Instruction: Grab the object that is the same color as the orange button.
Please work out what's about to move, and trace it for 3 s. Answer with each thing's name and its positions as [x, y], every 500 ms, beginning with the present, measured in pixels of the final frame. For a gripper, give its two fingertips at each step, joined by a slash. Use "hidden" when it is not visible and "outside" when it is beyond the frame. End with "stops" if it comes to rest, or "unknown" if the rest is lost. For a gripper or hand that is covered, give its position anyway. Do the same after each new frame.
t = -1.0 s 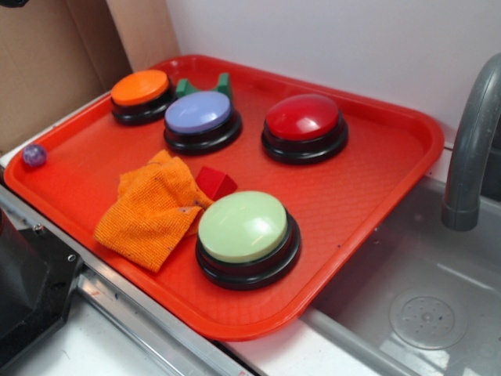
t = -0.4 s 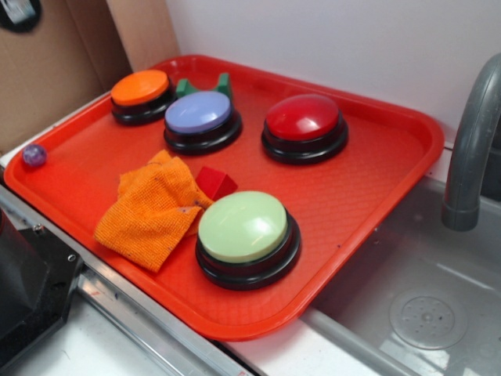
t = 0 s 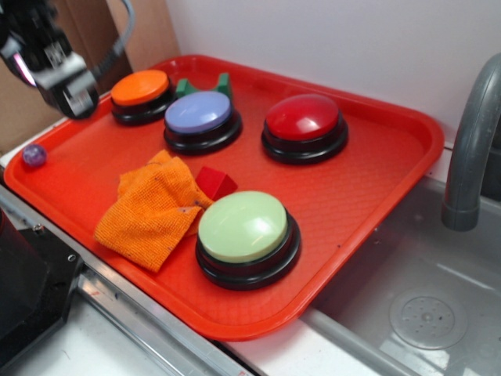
orange cloth: [151, 211] [151, 213] [150, 215] [144, 212] [133, 204] [114, 166] [81, 82]
black robot gripper: [83, 115]/[53, 94] [117, 162]/[89, 138] [151, 209]/[124, 183] [157, 223]/[143, 206] [145, 209]/[135, 197] [125, 160]/[114, 150] [92, 78]/[80, 69]

